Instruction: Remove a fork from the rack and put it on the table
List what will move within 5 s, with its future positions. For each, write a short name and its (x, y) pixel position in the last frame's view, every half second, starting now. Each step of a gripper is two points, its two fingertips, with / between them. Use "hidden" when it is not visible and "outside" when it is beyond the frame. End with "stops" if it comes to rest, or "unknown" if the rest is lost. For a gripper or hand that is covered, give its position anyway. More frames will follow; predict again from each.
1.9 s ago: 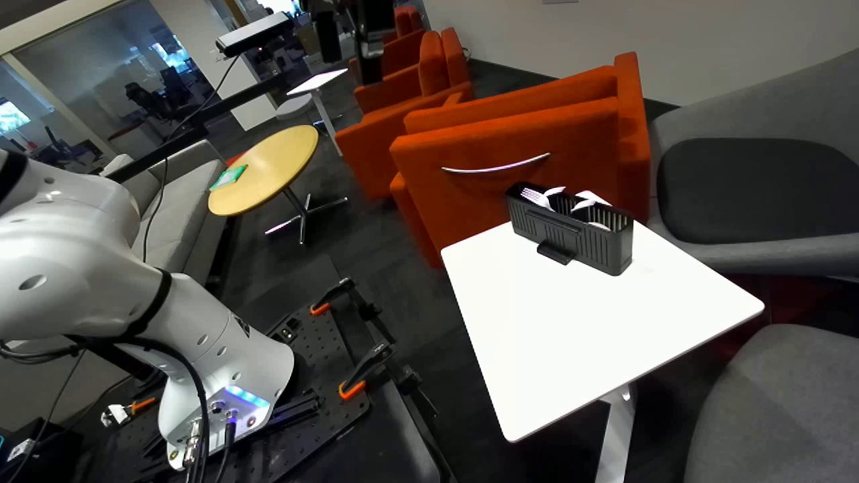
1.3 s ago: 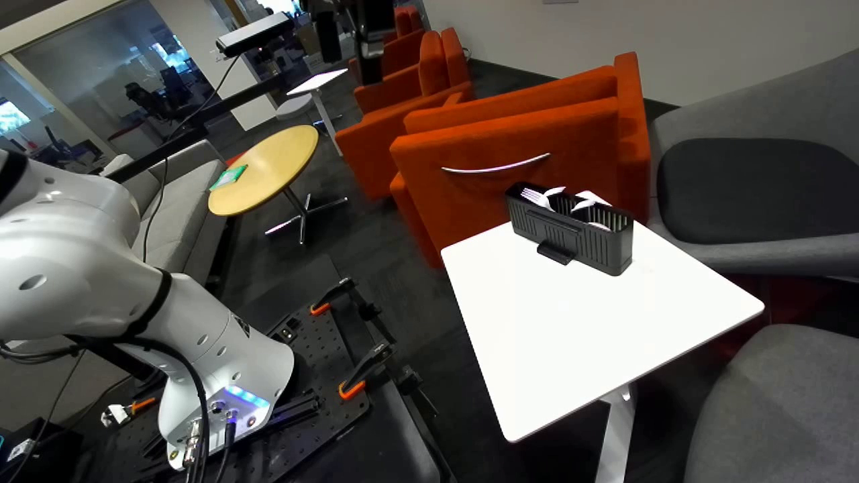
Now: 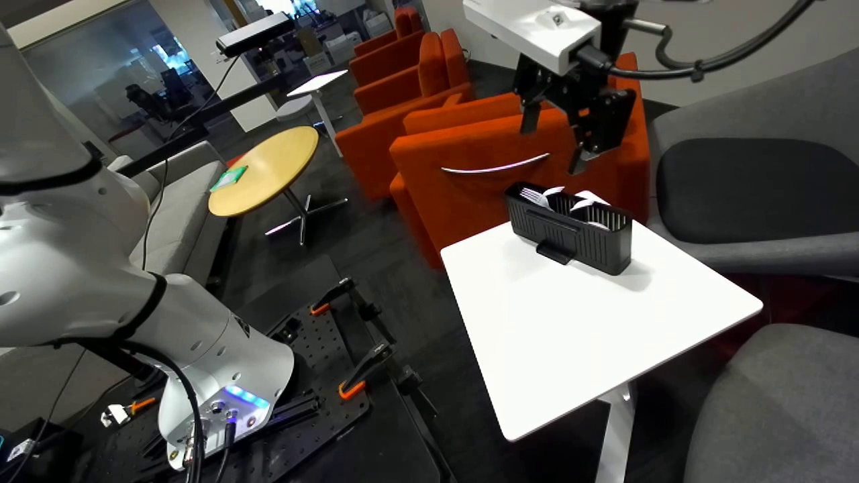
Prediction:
gripper: (577, 169)/(531, 134) (591, 164)/(543, 130) (613, 189)/(569, 157) (617, 224)/(579, 189) (613, 221)/(576, 187) (610, 222)/(572, 189) (610, 221)/(572, 188) (606, 214)/(568, 182) (594, 212)/(565, 188) (584, 205)/(576, 198) (582, 189)/(581, 188)

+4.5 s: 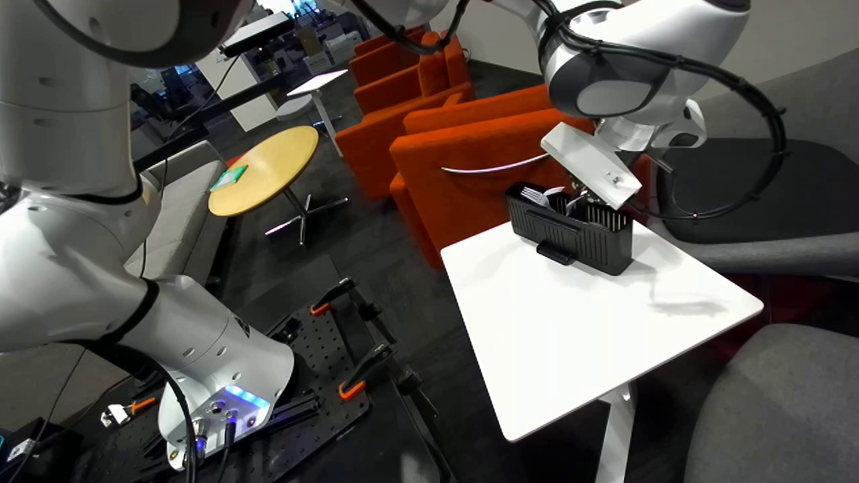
white plastic fork: (569, 224) (567, 220) (554, 207) (537, 193) (559, 243) (582, 293) (600, 335) (592, 325) (583, 314) (581, 314) (588, 325)
gripper: (584, 204)/(577, 199) (581, 189)/(580, 188) (559, 172)/(557, 171) (530, 146)/(528, 146) (541, 167)/(539, 166) (566, 223)/(564, 223) (576, 285)/(574, 284) (551, 275)/(550, 274) (556, 274)/(555, 274) (548, 272)/(547, 272) (555, 275)/(547, 278)

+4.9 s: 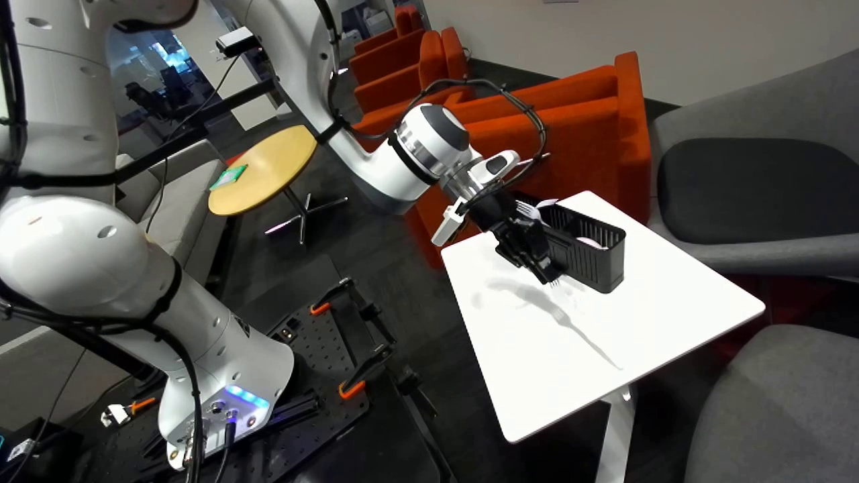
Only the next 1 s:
white plastic fork: (587, 323) (596, 337) (606, 350)
gripper: (553, 277)/(548, 279) (564, 240)/(540, 251) (546, 203)/(508, 211)

